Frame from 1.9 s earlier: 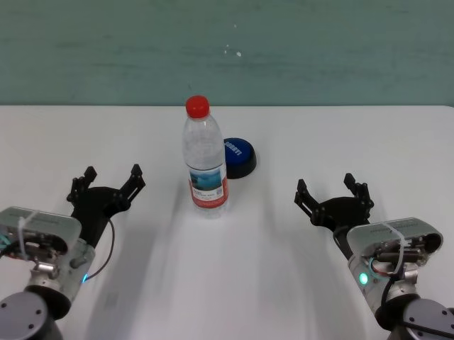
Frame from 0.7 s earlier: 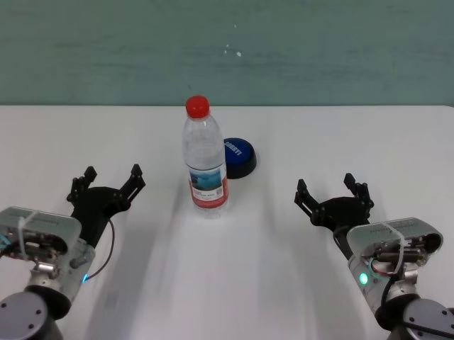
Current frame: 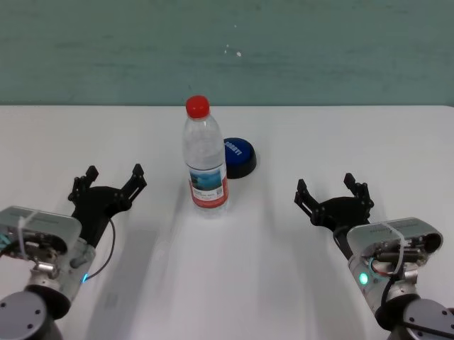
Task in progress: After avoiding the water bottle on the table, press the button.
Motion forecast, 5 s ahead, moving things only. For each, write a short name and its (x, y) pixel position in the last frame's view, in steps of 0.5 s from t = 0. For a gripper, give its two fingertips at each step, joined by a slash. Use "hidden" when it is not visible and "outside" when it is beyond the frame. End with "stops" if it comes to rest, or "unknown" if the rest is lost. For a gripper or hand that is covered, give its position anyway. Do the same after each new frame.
robot's left gripper: (81, 160)/(128, 166) (79, 166)/(127, 173) (79, 176)/(128, 182) (90, 185)/(139, 193) (105, 192)/(152, 201) (114, 197)/(162, 207) (114, 199)/(162, 209) (107, 198)/(155, 208) (104, 195)/(152, 204) (108, 191)/(155, 200) (116, 186)/(161, 195)

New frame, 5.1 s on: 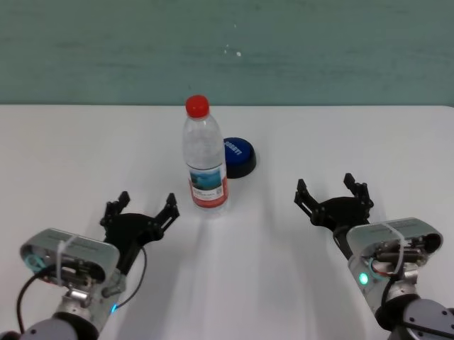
robot's left gripper: (118, 185)/(163, 195) (125, 182)/(170, 193) (128, 183)/(172, 193) (129, 182)/(173, 192) (129, 180)/(173, 191) (130, 178)/(174, 189) (130, 177)/(174, 188) (128, 178)/(172, 188) (119, 183)/(165, 193) (111, 188)/(158, 197) (108, 192)/(156, 201)

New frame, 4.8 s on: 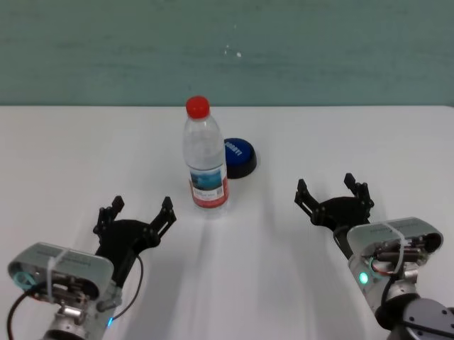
robot's left gripper: (110, 190)/(158, 199) (101, 195)/(150, 203) (74, 197)/(126, 203) (50, 194)/(102, 198) (37, 185)/(89, 190) (29, 171)/(80, 177) (35, 157)/(83, 164) (49, 143)/(95, 153) (62, 131)/(106, 143) (81, 121)/(122, 136) (97, 111)/(137, 128)

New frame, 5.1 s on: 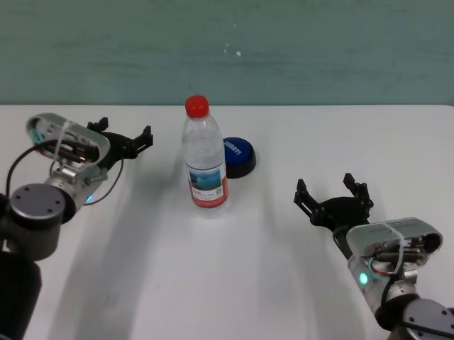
robot's left gripper: (99, 110)/(139, 127) (108, 107)/(147, 124) (118, 106)/(156, 124) (128, 105)/(165, 123) (137, 103)/(173, 122) (144, 103)/(179, 123) (148, 104)/(183, 124) (151, 103)/(186, 123) (151, 103)/(186, 123) (148, 103)/(183, 122) (142, 103)/(177, 123)

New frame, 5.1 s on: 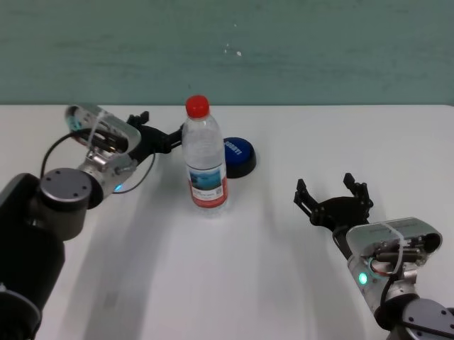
robot's left gripper: (141, 104)/(176, 123) (134, 104)/(171, 122) (122, 105)/(160, 122) (109, 109)/(149, 125) (104, 114)/(145, 129) (102, 122)/(144, 137) (99, 133)/(142, 147) (98, 143)/(141, 155) (98, 151)/(142, 163) (97, 157)/(142, 168) (98, 161)/(143, 173)

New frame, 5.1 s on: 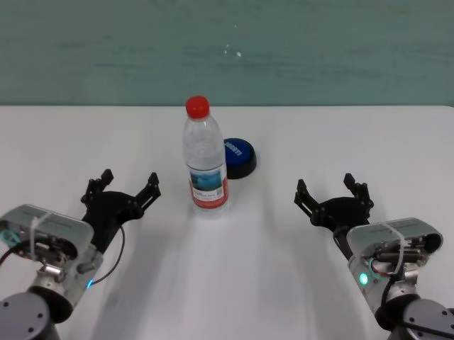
robot's left gripper: (98, 163)/(143, 174) (95, 167)/(140, 177) (94, 168)/(140, 178) (96, 171)/(141, 180) stops
robot's right gripper: (298, 177)/(342, 172) (298, 177)/(342, 172) (298, 177)/(342, 172) (298, 177)/(342, 172) (298, 177)/(342, 172) (297, 177)/(341, 172) (296, 175)/(340, 169) (292, 164)/(335, 157) (280, 147)/(323, 139) (268, 136)/(310, 126) (260, 130)/(301, 119)

